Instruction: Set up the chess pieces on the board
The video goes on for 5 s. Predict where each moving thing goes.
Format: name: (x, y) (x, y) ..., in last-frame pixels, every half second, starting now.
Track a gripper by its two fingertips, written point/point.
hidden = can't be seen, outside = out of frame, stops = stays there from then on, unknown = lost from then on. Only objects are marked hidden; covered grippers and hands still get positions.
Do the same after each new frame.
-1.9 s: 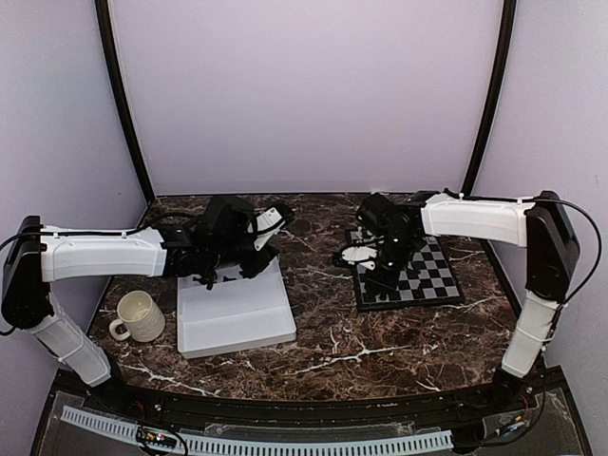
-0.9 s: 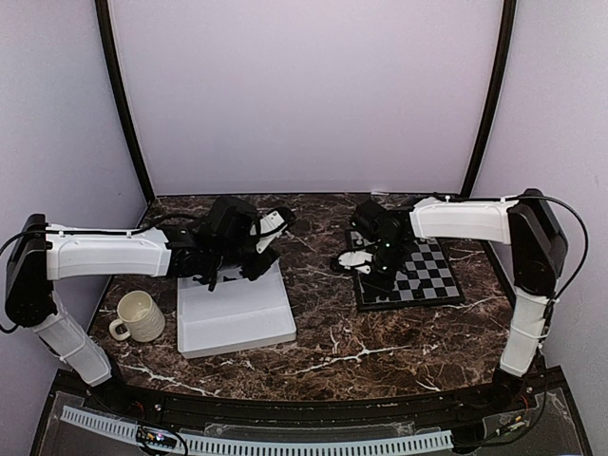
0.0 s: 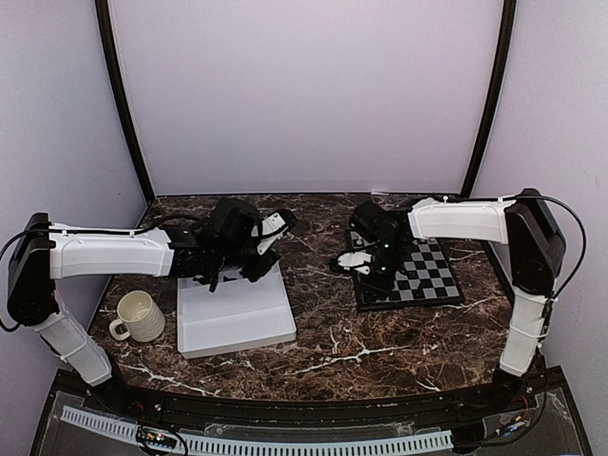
black chess piece: hidden (209, 274) (209, 274) hidden hidden hidden (205, 274) (233, 269) (283, 260) (289, 260) (290, 260)
robot's left gripper: (267, 243)/(278, 257) (205, 249)/(218, 254) (188, 281)/(201, 283) (194, 278)/(208, 276) (196, 280)/(208, 276) (198, 278)/(204, 276) (194, 259)/(200, 259) (254, 252)/(258, 255) (281, 261)/(284, 265) (287, 263)/(289, 267) (287, 263)/(290, 268)
robot's right gripper: (367, 301)/(370, 291) (365, 290)/(368, 277) (367, 295)/(370, 283) (368, 298)/(370, 286) (368, 301)/(370, 289) (368, 301)/(370, 290) (366, 294)/(369, 283) (337, 230)/(342, 226) (305, 247)/(308, 251) (295, 252)/(297, 258) (291, 255)/(292, 260)

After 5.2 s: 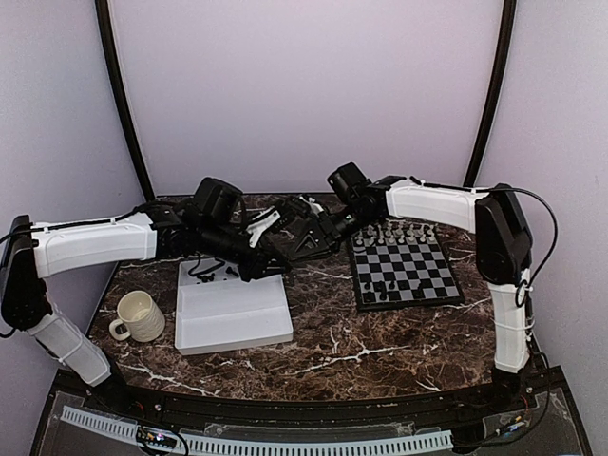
black chess piece: (290, 260) (290, 260) (299, 260) (410, 254) (445, 272) (450, 285) stops
robot's left gripper: (288, 264)/(290, 269) (287, 266)/(290, 270) (272, 255)/(279, 266) (266, 214)/(277, 225) (248, 218)/(260, 226) (250, 223)/(262, 232) (251, 225)/(262, 233) stops
robot's right gripper: (290, 257)/(291, 261) (288, 258)/(289, 259) (302, 253)/(303, 253) (420, 236)/(422, 235) (449, 272)/(451, 271) (450, 280)/(452, 278) (451, 284)/(453, 282) stops

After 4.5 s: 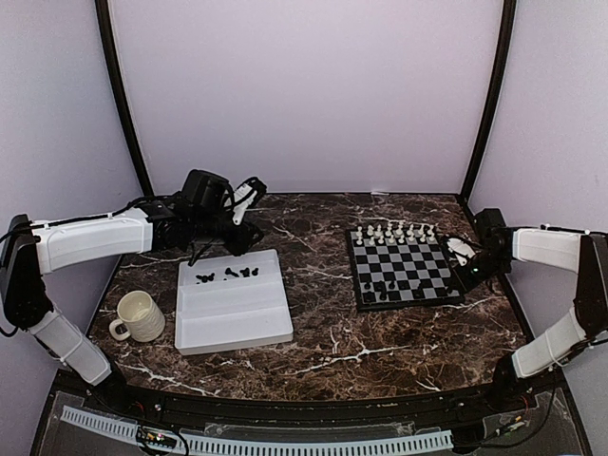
black chess piece: (232, 272) (232, 272) (232, 272) (232, 272) (232, 272) (232, 274) (229, 278) (226, 279) (226, 259) (258, 256) (290, 258)
robot's left gripper: (251, 228)/(262, 236) (251, 228)/(263, 237) (244, 231)/(257, 238) (215, 259)/(226, 263) (231, 257)/(239, 264) (232, 271)/(238, 280) (226, 273)/(232, 283) (223, 280)/(227, 284) (224, 271)/(228, 275) (270, 249)/(273, 254) (288, 260)/(290, 265)
robot's right gripper: (451, 285)/(453, 284) (453, 286)/(455, 284) (451, 275)/(458, 271) (442, 249)/(449, 244) (432, 249)/(438, 244) (431, 249)/(437, 244) (430, 252)/(435, 248) (428, 253)/(434, 249) (417, 235)/(422, 232) (342, 224)/(346, 221) (299, 250)/(303, 247)

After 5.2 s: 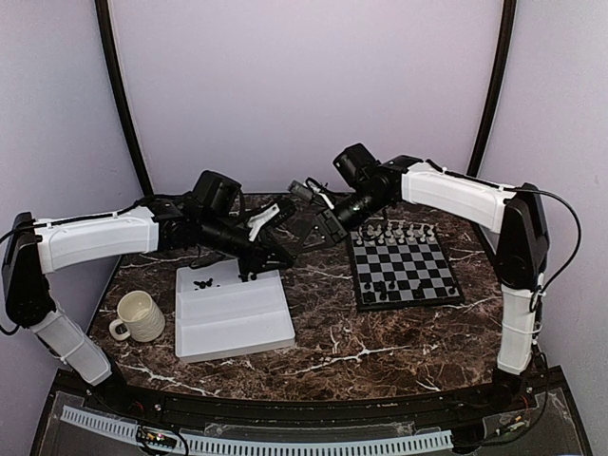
black chess piece: (293, 258) (293, 258) (292, 260) (347, 254) (387, 257) (406, 273) (413, 280) stops
robot's left gripper: (290, 259)/(292, 264) (291, 258)/(293, 263) (288, 260)/(291, 266) (270, 251)/(279, 266) (256, 243)/(269, 259) (256, 244)/(269, 260) (258, 247)/(270, 262) stops
robot's right gripper: (296, 252)/(299, 250) (293, 256)/(294, 256) (293, 260)/(293, 259) (336, 248)/(337, 248) (398, 263)/(399, 262) (411, 273)/(412, 272) (417, 274)/(418, 273) stops

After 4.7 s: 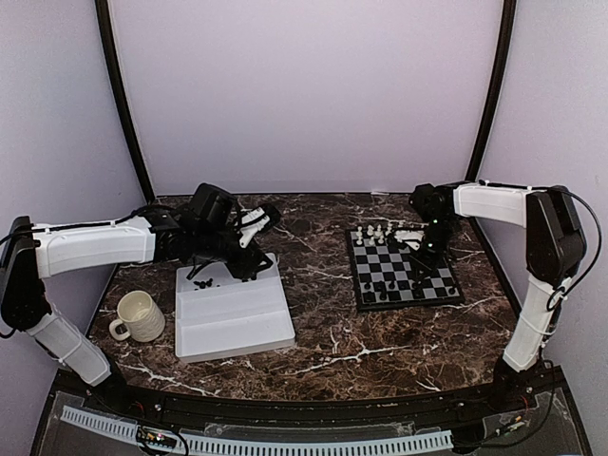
robot's left gripper: (259, 249)/(271, 265) (260, 249)/(271, 265) (259, 251)/(270, 267) (226, 252)/(241, 261) (207, 262)/(224, 265) (188, 285)/(204, 283) (196, 288)/(206, 285) (200, 281)/(203, 281) (195, 262)/(205, 263) (193, 270)/(204, 273) (193, 275)/(202, 278)
robot's right gripper: (416, 280)/(418, 277) (415, 277)/(418, 275) (412, 278)/(418, 272) (413, 244)/(420, 238) (411, 250)/(418, 243) (409, 253)/(415, 246) (408, 261)/(413, 255) stops

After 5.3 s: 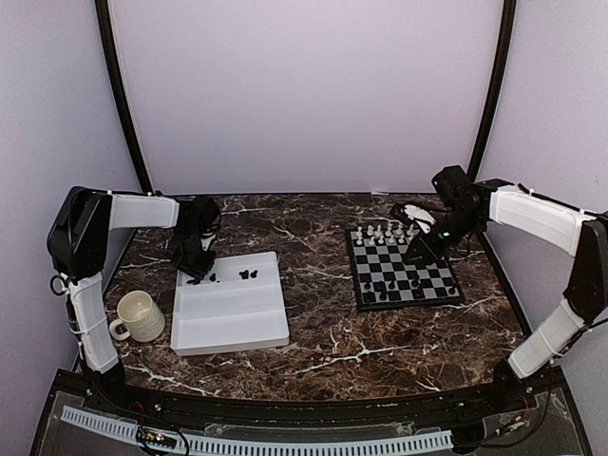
black chess piece: (194, 281) (192, 282) (190, 281) (194, 275) (208, 264) (225, 247) (238, 235) (244, 229) stops
robot's left gripper: (195, 276)/(201, 278) (189, 281)/(199, 284) (195, 279)/(199, 281) (198, 268)/(201, 269) (213, 258)/(215, 258) (231, 237)/(232, 237) (236, 230)/(237, 228) (239, 219)/(239, 217) (243, 221)/(243, 219) stops
robot's right gripper: (405, 262)/(410, 255) (403, 262)/(409, 256) (403, 262)/(408, 256) (402, 263)/(407, 257) (399, 260)/(404, 255) (353, 221)/(357, 218) (294, 236)/(298, 241) (276, 238)/(283, 233) (253, 243)/(259, 233) (246, 240)/(250, 230) (248, 239)/(254, 231)

